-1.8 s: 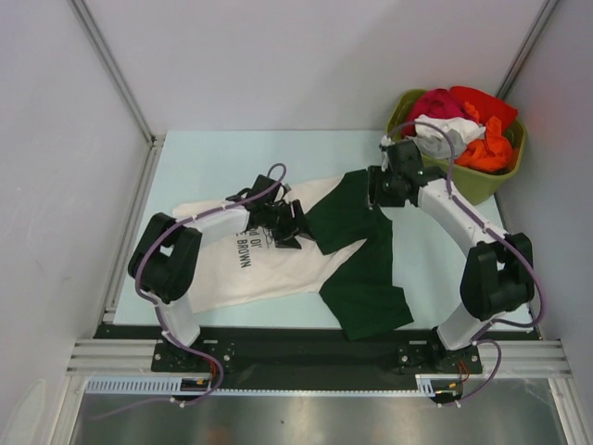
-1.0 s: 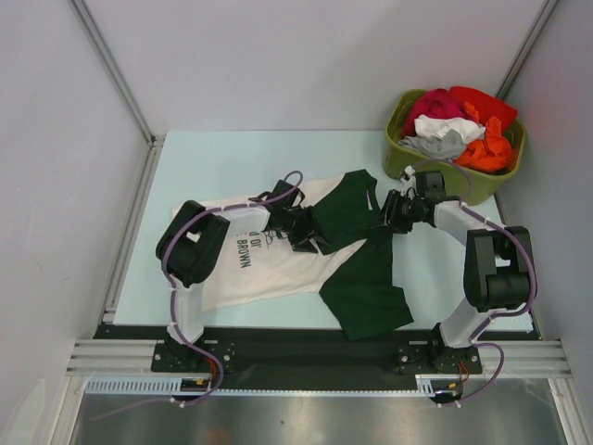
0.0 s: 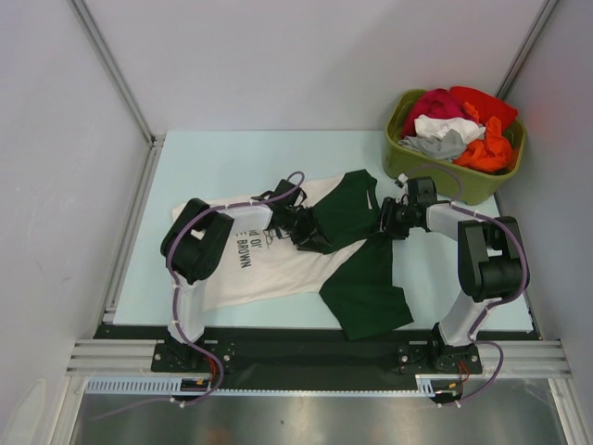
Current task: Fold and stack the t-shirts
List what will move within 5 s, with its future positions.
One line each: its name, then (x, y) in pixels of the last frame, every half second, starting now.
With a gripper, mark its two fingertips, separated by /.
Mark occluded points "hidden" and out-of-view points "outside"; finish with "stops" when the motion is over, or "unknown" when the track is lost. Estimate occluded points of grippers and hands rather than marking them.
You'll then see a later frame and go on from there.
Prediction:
robot's left gripper: (322, 250)/(331, 245) (326, 249)/(330, 246) (328, 247)/(328, 247) (321, 249)/(321, 249) (316, 252)/(316, 252) (291, 260)/(301, 254) (189, 222)/(203, 208) (166, 212)/(176, 204) (171, 213)/(181, 206) (177, 214)/(181, 212) (176, 208)/(176, 208)
robot's right gripper: (370, 233)/(379, 236) (371, 231)/(371, 232) (374, 231)/(374, 231) (371, 244)/(371, 244) (370, 251)/(370, 251) (381, 224)/(386, 226) (347, 181)/(356, 183) (350, 174)/(360, 175) (359, 173)/(369, 173) (360, 175)/(371, 176) (351, 175)/(363, 175)

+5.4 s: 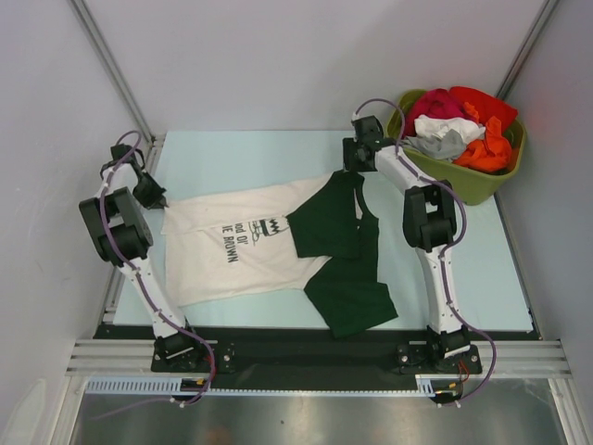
cream t-shirt with dark green sleeves: (280, 248) (276, 247) (274, 241) (276, 228) (277, 221) stops
robot's left gripper: (165, 207)/(165, 207) (160, 208)/(160, 208) (160, 206)/(160, 206) (168, 188)/(168, 188) (157, 190)/(166, 180) (152, 229)/(164, 215) (172, 272)/(177, 261) (169, 281)/(173, 266) (171, 275)/(172, 273) stops
robot's right gripper: (346, 171)/(362, 170) (339, 173)/(352, 172) (343, 169)/(343, 169) (347, 151)/(347, 151) (344, 141)/(358, 140) (332, 141)/(356, 144) (318, 213)/(341, 215) (344, 232)/(365, 237) (363, 254)/(382, 261) (362, 259)/(376, 267) (361, 264)/(373, 273)

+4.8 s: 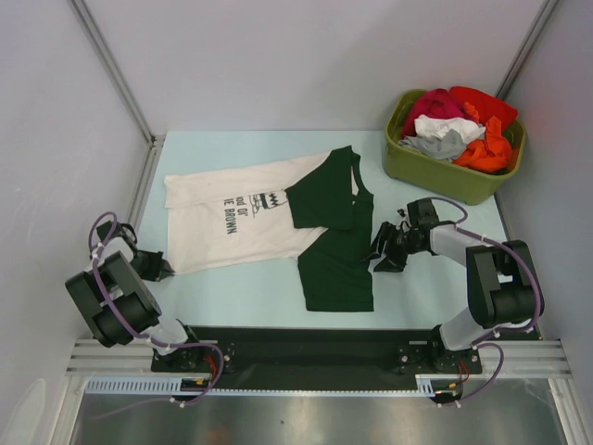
cream t-shirt with dark green sleeves: (277, 221) (277, 221) (278, 222) (278, 221) (277, 213) (273, 200) (271, 196) stops
robot's left gripper: (171, 273)/(171, 273) (172, 273)/(172, 273) (171, 273)/(171, 273) (169, 274)/(169, 274) (165, 252)/(165, 252) (160, 232)/(160, 232) (160, 226)/(160, 226) (166, 219)/(166, 219) (166, 214)/(166, 214) (168, 210)/(168, 210) (169, 209)/(169, 209)
robot's right gripper: (361, 259)/(373, 268) (360, 267)/(369, 275) (364, 275)/(364, 275) (367, 277)/(367, 277) (363, 225)/(363, 225) (355, 188)/(355, 188) (346, 165)/(346, 165) (348, 166)/(348, 166) (349, 169)/(349, 169) (349, 161)/(349, 161) (349, 163)/(349, 163)

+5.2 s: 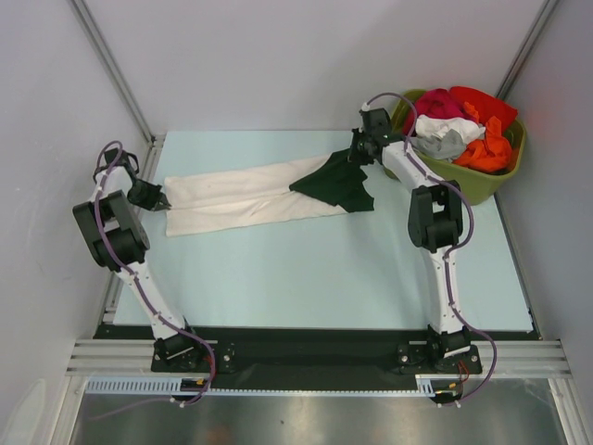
robot's left gripper: (169, 207)/(169, 207) (153, 206)/(162, 193) (171, 240)/(181, 224) (170, 248)/(178, 232) (171, 247)/(175, 236) (171, 241)/(171, 241) (162, 246)/(165, 239) (159, 221)/(167, 213) (159, 226)/(169, 219) (166, 230)/(171, 227) (172, 234)/(172, 234)
robot's right gripper: (348, 162)/(348, 162) (344, 147)/(357, 149) (349, 195)/(368, 202) (359, 199)/(374, 214) (358, 200)/(371, 214) (366, 204)/(369, 207) stops

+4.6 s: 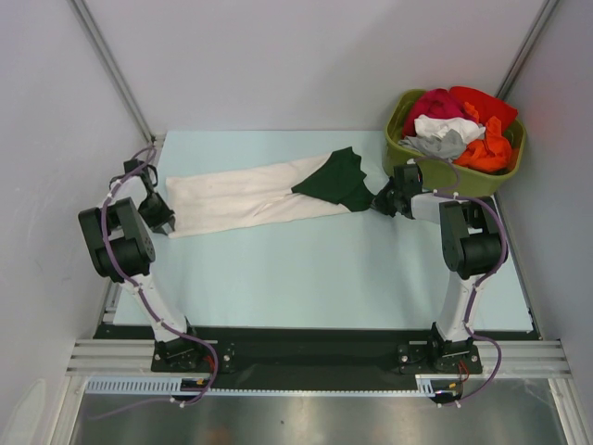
cream t-shirt with dark green sleeves: (271, 193) (271, 193) (274, 195) (277, 198) stops
robot's left gripper: (167, 233)/(172, 230) (172, 233)/(172, 233) (169, 233)/(169, 233) (170, 237)/(170, 237) (171, 242)/(171, 242) (158, 222)/(167, 215) (179, 215)/(189, 209) (179, 216)/(189, 210) (182, 215)/(182, 215) (179, 211)/(179, 211) (179, 210)/(179, 210)
robot's right gripper: (370, 205)/(370, 205) (371, 205)/(371, 205) (378, 207)/(378, 207) (383, 207)/(383, 207) (385, 208)/(385, 208) (383, 205)/(393, 209) (379, 198)/(394, 202) (349, 179)/(365, 181) (317, 184)/(335, 183) (307, 196)/(324, 191) (305, 200)/(316, 196)

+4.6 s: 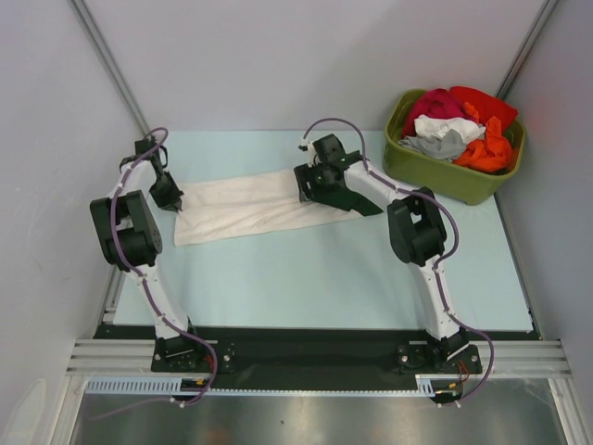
cream t-shirt with dark green sleeves: (279, 199) (278, 199) (277, 199) (277, 199) (277, 199) (277, 199) (275, 198) (272, 194) (269, 190) stops
robot's left gripper: (179, 210)/(179, 210) (179, 210)/(179, 210) (178, 209)/(178, 209) (167, 219)/(175, 213) (157, 207)/(172, 196) (192, 227)/(206, 217) (191, 221)/(206, 212) (188, 203)/(204, 194) (186, 251)/(205, 238) (184, 253)/(194, 236) (196, 255)/(197, 254)
robot's right gripper: (302, 200)/(318, 194) (306, 197)/(316, 193) (306, 188)/(307, 188) (299, 195)/(313, 195) (336, 185)/(359, 192) (359, 205)/(376, 219) (355, 201)/(366, 213) (353, 181)/(356, 184) (343, 167)/(367, 173) (351, 179)/(378, 185) (361, 180)/(389, 186)

